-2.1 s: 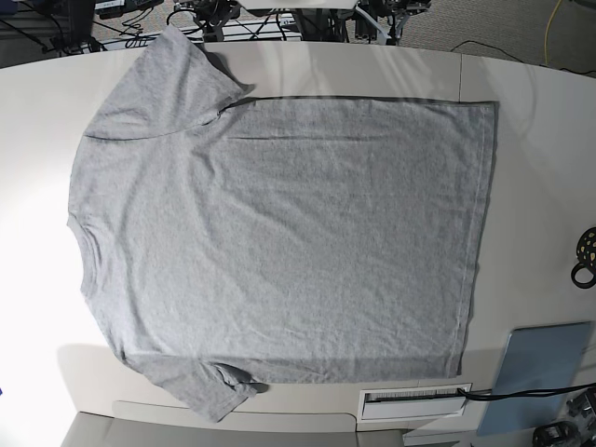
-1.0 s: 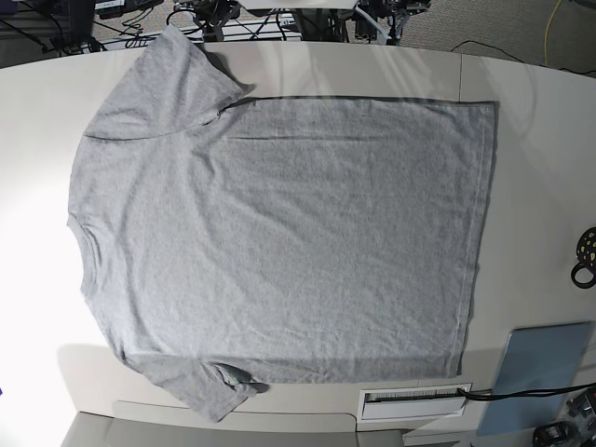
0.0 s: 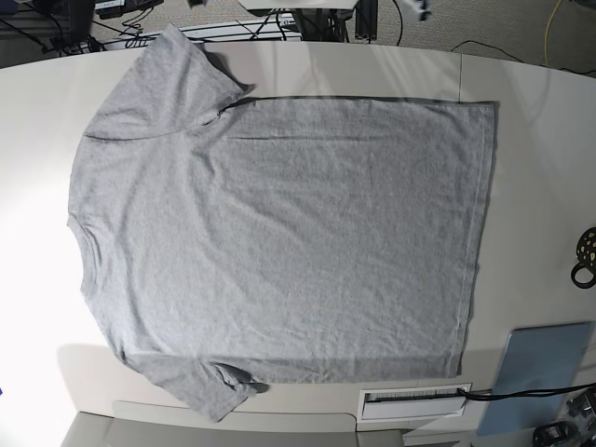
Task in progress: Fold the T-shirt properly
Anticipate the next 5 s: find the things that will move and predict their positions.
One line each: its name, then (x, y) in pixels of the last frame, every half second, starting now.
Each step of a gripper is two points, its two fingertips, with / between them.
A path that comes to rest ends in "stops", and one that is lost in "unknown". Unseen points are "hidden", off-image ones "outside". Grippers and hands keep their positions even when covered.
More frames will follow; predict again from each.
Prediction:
robot's left gripper: outside outside (499, 53)/(473, 42) (535, 124)/(511, 103) (476, 113)/(462, 83) (468, 149)/(454, 120) (454, 121)/(453, 119) stops
robot's right gripper: outside outside outside (108, 47)/(95, 56) (99, 42)/(75, 63) (99, 43)/(75, 64) (91, 45)/(70, 67) (84, 70)/(71, 94) (116, 68)/(106, 93) (138, 94)/(130, 119) (116, 97)/(115, 98)

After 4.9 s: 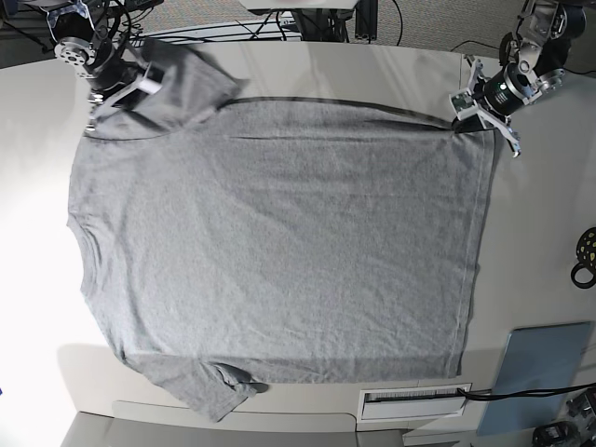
grey T-shirt: (269, 235) (278, 201) (279, 200) (278, 212) (276, 224) (276, 226) (276, 227) (276, 226) (275, 222) (275, 202) (274, 182)
robot's left gripper: (452, 121)/(451, 119) (464, 75)/(463, 73) (490, 89)/(489, 88) (472, 123)/(470, 121) (474, 166)/(472, 164) (477, 167)/(475, 165) (478, 184)/(476, 181) (476, 178)/(469, 172) (452, 163)/(451, 163) (433, 113)/(432, 112) (459, 89)/(458, 89)
robot's right gripper: (124, 98)/(123, 100) (104, 60)/(103, 62) (85, 76)/(84, 77) (87, 141)/(86, 142) (111, 186)/(110, 187) (117, 201)/(116, 202) (118, 196)/(115, 200) (103, 187)/(97, 191) (105, 157)/(104, 157) (105, 114)/(104, 115) (84, 77)/(84, 77)

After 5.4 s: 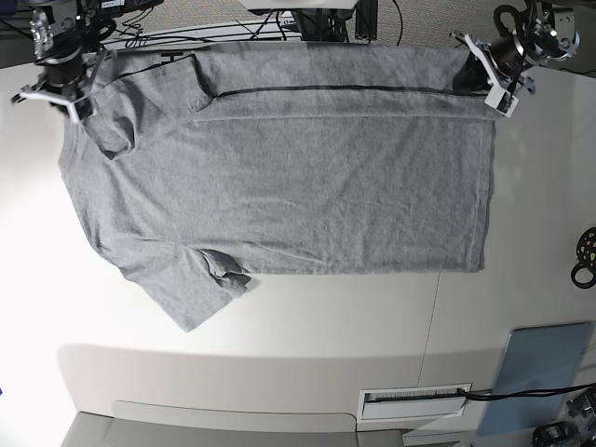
robot's left gripper: (456, 91)/(456, 91) (511, 205)/(485, 196) (496, 280)/(473, 279) (491, 272)/(468, 271) (483, 271)/(463, 266) (488, 285)/(466, 283) (483, 266)/(460, 264) (464, 263)/(462, 263) (461, 260)/(460, 260) (461, 259)/(459, 259) (452, 263)/(450, 263)
robot's right gripper: (70, 103)/(69, 104) (72, 158)/(50, 163) (72, 186)/(49, 189) (71, 183)/(48, 186) (85, 189)/(63, 195) (116, 196)/(94, 203) (116, 200)/(94, 208) (112, 224)/(87, 233) (127, 270)/(105, 278) (139, 264)/(118, 270) (125, 273)/(124, 273)

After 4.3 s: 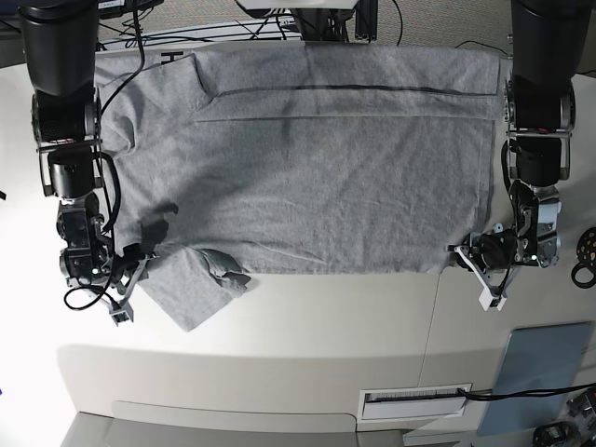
grey T-shirt: (275, 166) (276, 169) (277, 173) (276, 171) (280, 176) (280, 165) (277, 146) (274, 136) (273, 131) stops
robot's left gripper: (461, 258)/(459, 258) (458, 259)/(456, 259) (464, 264)/(463, 264) (452, 268)/(451, 268) (469, 296)/(467, 296) (472, 254)/(470, 254) (487, 216)/(485, 216) (484, 174)/(482, 174) (486, 168)/(484, 168) (486, 162)/(484, 162) (500, 162)/(470, 156)
robot's right gripper: (139, 266)/(118, 272) (129, 262)/(128, 262) (112, 291)/(110, 292) (92, 272)/(91, 272) (97, 244)/(96, 244) (94, 239)/(92, 240) (75, 208)/(74, 208) (83, 147)/(81, 148) (82, 119)/(80, 120) (82, 106)/(80, 106) (86, 105)/(71, 109)

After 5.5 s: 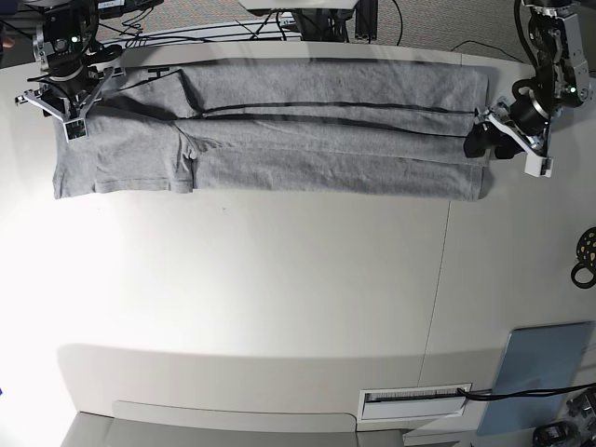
grey T-shirt: (273, 129) (273, 129) (286, 131) (287, 132) (273, 131) (260, 129) stops
robot's left gripper: (498, 156)/(471, 155) (476, 146)/(456, 146) (469, 147)/(466, 148) (517, 152)/(515, 152) (381, 146)/(378, 145) (307, 151)/(303, 150) (296, 155)/(282, 150) (311, 169)/(274, 156) (329, 170)/(321, 167) (304, 171)/(303, 171) (270, 203)/(259, 196)
robot's right gripper: (86, 105)/(71, 109) (86, 105)/(71, 109) (86, 105)/(71, 109) (88, 114)/(73, 118) (88, 116)/(73, 120) (88, 116)/(73, 120) (88, 116)/(73, 120) (86, 115)/(65, 120) (87, 115)/(63, 121) (87, 114)/(63, 120) (81, 117)/(57, 123)

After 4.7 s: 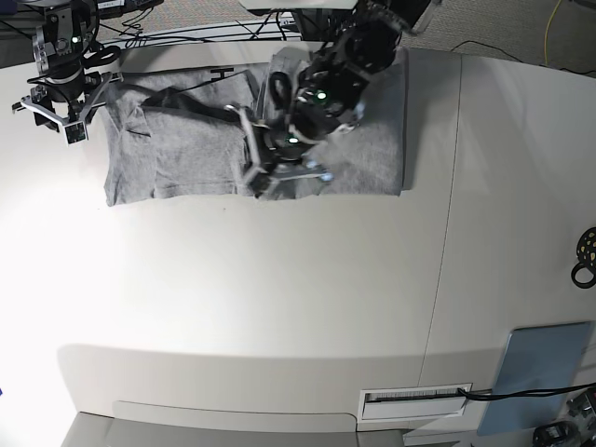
grey T-shirt: (257, 128) (257, 129) (257, 129) (257, 129) (257, 129) (258, 129) (259, 129) (261, 129) (236, 131) (266, 130) (290, 143)
robot's left gripper: (250, 177)/(250, 176) (300, 219)/(270, 205) (356, 192)/(327, 179) (366, 186)/(336, 174) (367, 186)/(338, 173) (367, 186)/(338, 173) (367, 184)/(338, 172) (370, 176)/(341, 164) (381, 152)/(351, 140) (385, 143)/(357, 135) (381, 155)/(355, 146)
robot's right gripper: (87, 114)/(63, 121) (96, 125)/(72, 130) (106, 131)/(86, 133) (126, 138)/(111, 136) (126, 137)/(112, 135) (128, 145)/(115, 143) (156, 135)/(146, 133) (160, 130)/(158, 130) (118, 148)/(116, 148) (216, 171)/(213, 173) (338, 172)/(334, 174)

